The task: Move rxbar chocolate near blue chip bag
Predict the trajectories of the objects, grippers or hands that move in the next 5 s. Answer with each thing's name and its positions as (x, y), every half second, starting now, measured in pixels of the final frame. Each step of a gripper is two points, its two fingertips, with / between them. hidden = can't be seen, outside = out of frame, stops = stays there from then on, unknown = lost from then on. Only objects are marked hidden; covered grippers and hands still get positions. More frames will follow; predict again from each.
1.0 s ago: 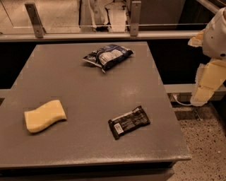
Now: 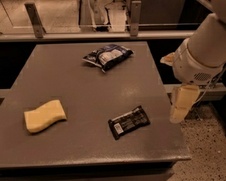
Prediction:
black rxbar chocolate bar: (129, 122) (129, 122) (129, 122) (129, 122) (129, 122) (130, 118) (130, 113) (132, 102) (135, 79) (131, 69) (127, 64)
robot gripper with yellow fingers: (161, 61)/(175, 121) (144, 74)/(163, 131) (132, 85)/(154, 139) (127, 97)/(144, 138) (124, 110)/(136, 133) (126, 106)/(136, 127) (127, 102)/(135, 120) (129, 92)/(136, 108) (132, 70)/(137, 84) (129, 61)/(134, 74) (125, 56)/(129, 69)

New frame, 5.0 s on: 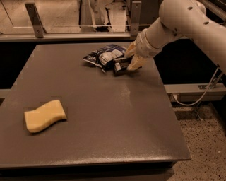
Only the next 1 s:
black rxbar chocolate bar: (127, 64) (127, 66) (126, 69)

